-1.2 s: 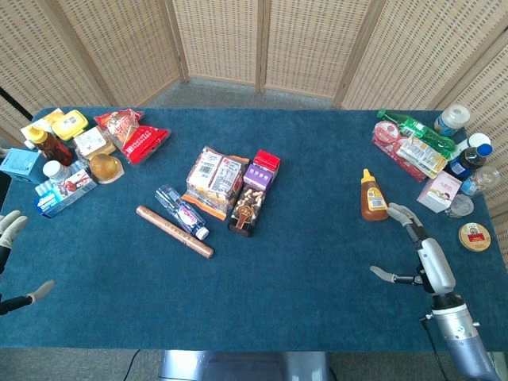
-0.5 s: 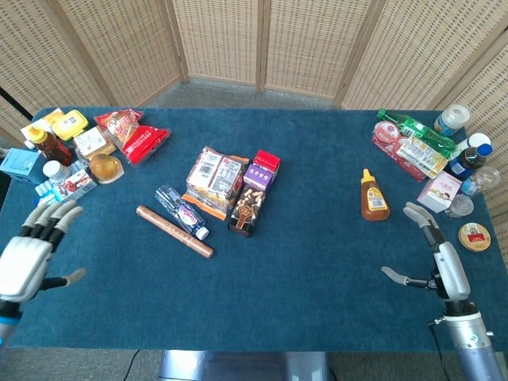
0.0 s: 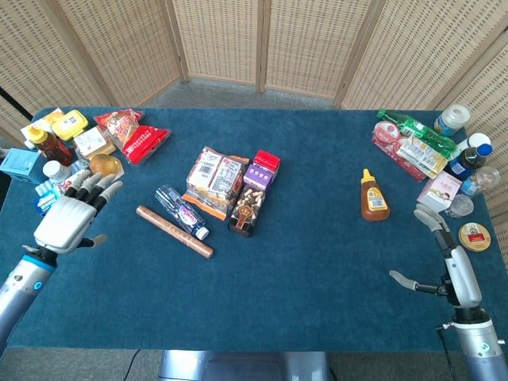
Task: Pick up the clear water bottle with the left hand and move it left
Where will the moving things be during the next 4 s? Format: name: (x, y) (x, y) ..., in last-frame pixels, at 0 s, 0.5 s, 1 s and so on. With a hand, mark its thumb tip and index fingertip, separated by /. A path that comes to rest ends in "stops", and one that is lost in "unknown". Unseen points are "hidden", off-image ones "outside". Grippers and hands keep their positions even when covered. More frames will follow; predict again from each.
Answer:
clear water bottle: (182, 212) (182, 212) (182, 212) (182, 212) (186, 210) (186, 211) (167, 204) (137, 185) (129, 178)
left robot hand: (106, 237)/(121, 183) (125, 227)/(147, 179) (140, 222)/(165, 176) (152, 217)/(176, 174) (161, 214)/(183, 177) (162, 210)/(179, 181) (150, 205)/(163, 178) (124, 198)/(137, 164) (113, 193)/(125, 157)
right robot hand: (390, 272)/(414, 211) (389, 272)/(413, 211) (393, 270)/(420, 209) (398, 270)/(425, 209) (402, 270)/(430, 208) (404, 269)/(433, 207) (402, 270)/(430, 208) (396, 272)/(423, 209) (395, 274)/(421, 210)

